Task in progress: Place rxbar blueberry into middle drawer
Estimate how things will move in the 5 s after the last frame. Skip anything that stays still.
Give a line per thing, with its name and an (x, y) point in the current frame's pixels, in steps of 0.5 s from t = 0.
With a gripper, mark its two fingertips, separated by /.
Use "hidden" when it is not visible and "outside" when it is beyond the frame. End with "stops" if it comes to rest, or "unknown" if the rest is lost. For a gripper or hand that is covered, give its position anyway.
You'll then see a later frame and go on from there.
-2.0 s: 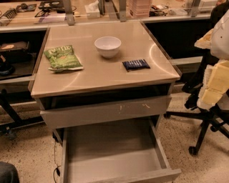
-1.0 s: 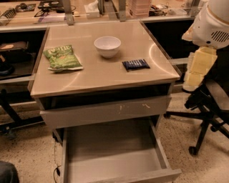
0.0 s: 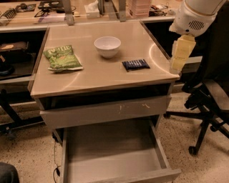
robot gripper with yellow fingers: (174, 73)/(176, 65) (165, 70)/(166, 63) (156, 68)/(157, 60) (147, 67)/(148, 59) (139, 69)/(141, 61) (136, 72)/(137, 63) (139, 73)/(141, 64) (139, 72)/(141, 63) (138, 73)/(140, 63) (137, 74)/(139, 63) (135, 76)/(137, 64)

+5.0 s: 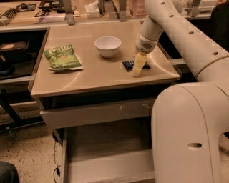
blue rxbar snack bar: (136, 65) (136, 65) (136, 65) (136, 65) (136, 65) (139, 69) (142, 73) (142, 76) (144, 80) (141, 92) (141, 95)
robot gripper with yellow fingers: (135, 76)/(137, 64) (135, 74)/(137, 64) (134, 70)/(136, 65) (134, 70)/(136, 65) (135, 70)/(136, 65) (137, 74)/(138, 70) (138, 78)/(140, 74) (138, 81)/(140, 76) (140, 85)/(142, 81) (137, 98)/(139, 93) (136, 101)/(138, 96)

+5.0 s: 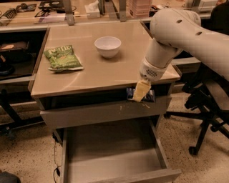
blue rxbar snack bar: (141, 95) (138, 108) (135, 123) (131, 134) (126, 140) (121, 147) (113, 155) (104, 160) (102, 160) (103, 156) (104, 154)
robot gripper with yellow fingers: (136, 101)/(138, 96) (134, 114)/(136, 110) (130, 129)/(132, 124) (126, 139)/(128, 134) (120, 145)/(123, 140) (115, 150)/(117, 147) (107, 157)/(110, 154) (98, 162)/(100, 158) (96, 162)/(99, 158) (97, 157)/(100, 153) (98, 154)/(101, 151)

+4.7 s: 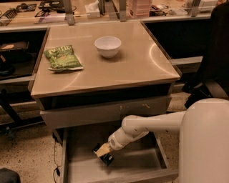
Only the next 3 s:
blue rxbar snack bar: (103, 154) (104, 154) (105, 153) (106, 150) (106, 150) (108, 150) (109, 150)
robot gripper with yellow fingers: (97, 155)/(100, 152) (98, 154)/(101, 151) (99, 152)/(102, 149) (100, 150)/(103, 147) (100, 150)/(103, 147) (97, 150)/(104, 144) (94, 150)/(104, 141)

